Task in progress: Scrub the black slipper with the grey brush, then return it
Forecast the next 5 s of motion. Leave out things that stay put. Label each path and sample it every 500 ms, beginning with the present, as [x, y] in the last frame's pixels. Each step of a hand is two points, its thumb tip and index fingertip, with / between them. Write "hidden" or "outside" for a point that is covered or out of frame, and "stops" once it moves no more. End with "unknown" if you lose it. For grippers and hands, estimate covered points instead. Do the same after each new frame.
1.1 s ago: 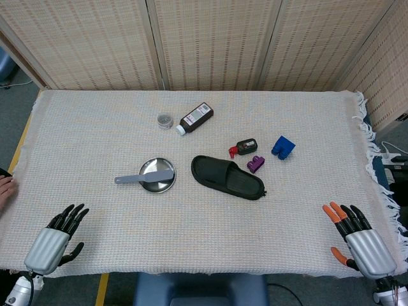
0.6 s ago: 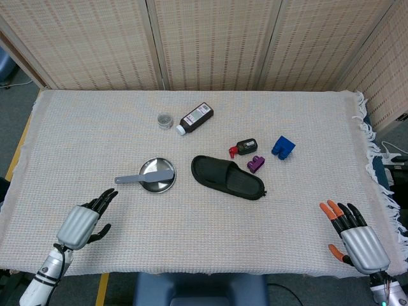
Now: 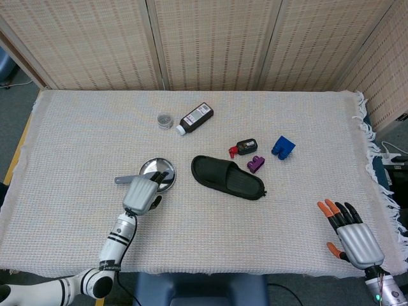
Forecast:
grey brush: [145, 177] [145, 177] [145, 177] [145, 177] [144, 180] [156, 172] [172, 168] [187, 170] [198, 173] [191, 171] [194, 172]
left robot hand: [160, 197]/[168, 173] [159, 185]/[166, 165] [157, 181]/[162, 165] [156, 181]/[161, 165] [156, 182]/[162, 166] [169, 176]/[174, 158] [185, 173]/[190, 156] [200, 175]/[203, 161] [211, 178]/[215, 167] [206, 176]/[210, 164] [208, 177]/[213, 167]
right robot hand: [328, 244]/[318, 203] [329, 244]/[320, 203] [328, 246]/[318, 204] [327, 247]/[316, 206] [326, 246]/[315, 205] [299, 225]/[283, 195] [268, 206]/[250, 185] [265, 208]/[247, 188] stops

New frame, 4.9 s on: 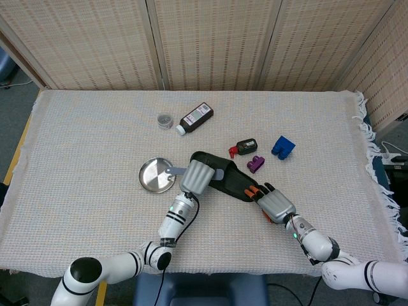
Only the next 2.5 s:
grey brush: [195, 173] [188, 168] [196, 174] [156, 170] [148, 171] [149, 163]
left robot hand: [209, 178]/[214, 167] [204, 175]/[209, 164] [210, 181]/[215, 171] [173, 178]/[177, 163] [168, 179]/[171, 166] [172, 177]/[175, 157]
right robot hand: [263, 210]/[245, 191] [264, 210]/[245, 191] [263, 207]/[245, 188] [265, 199]/[245, 177] [266, 199]/[246, 176] [269, 199]/[249, 175]

